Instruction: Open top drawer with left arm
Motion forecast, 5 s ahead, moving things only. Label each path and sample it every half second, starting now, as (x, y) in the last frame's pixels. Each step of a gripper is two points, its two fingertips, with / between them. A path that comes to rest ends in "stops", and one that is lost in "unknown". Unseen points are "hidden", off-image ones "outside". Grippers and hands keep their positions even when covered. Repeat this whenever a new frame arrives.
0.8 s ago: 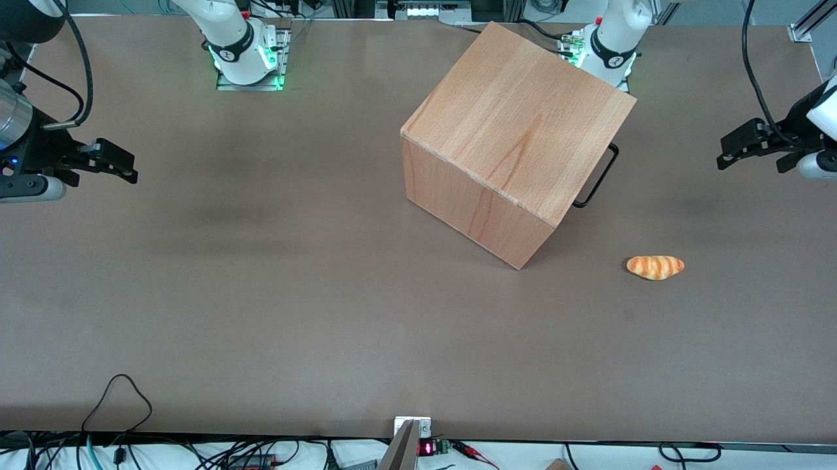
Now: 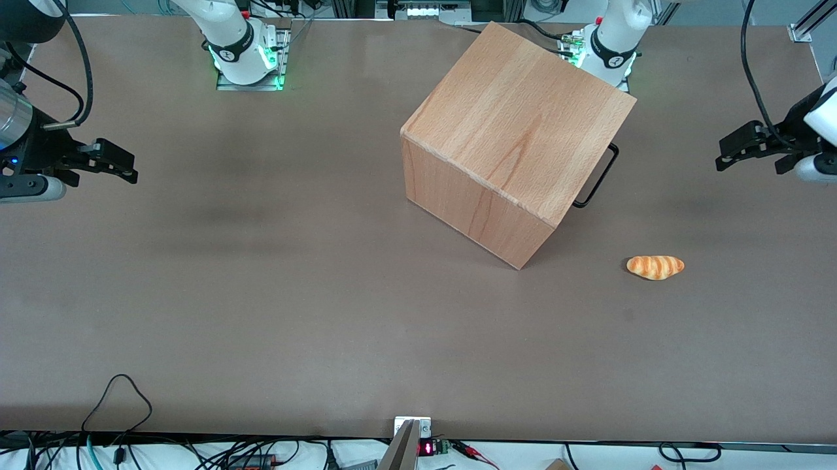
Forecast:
wooden top drawer with black handle: (522, 145) (522, 145) (522, 145) (522, 145) (522, 145) (525, 146) (542, 156) (597, 187) (639, 212) stops
gripper: (719, 165)/(774, 168) (687, 183)/(736, 190) (641, 180)/(683, 194) (608, 177)/(644, 193) (600, 176)/(635, 192) (594, 184)/(628, 202) (612, 201)/(644, 222) (659, 229)/(694, 254) (709, 254)/(751, 279) (716, 256)/(759, 282) (739, 244)/(786, 271)

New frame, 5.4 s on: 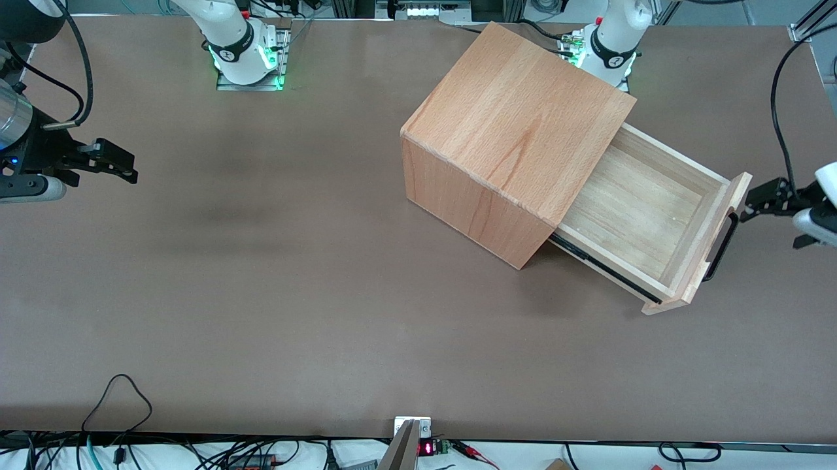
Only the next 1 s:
gripper: (744, 218)/(794, 242) (758, 162)/(814, 174) (754, 154)/(809, 160)

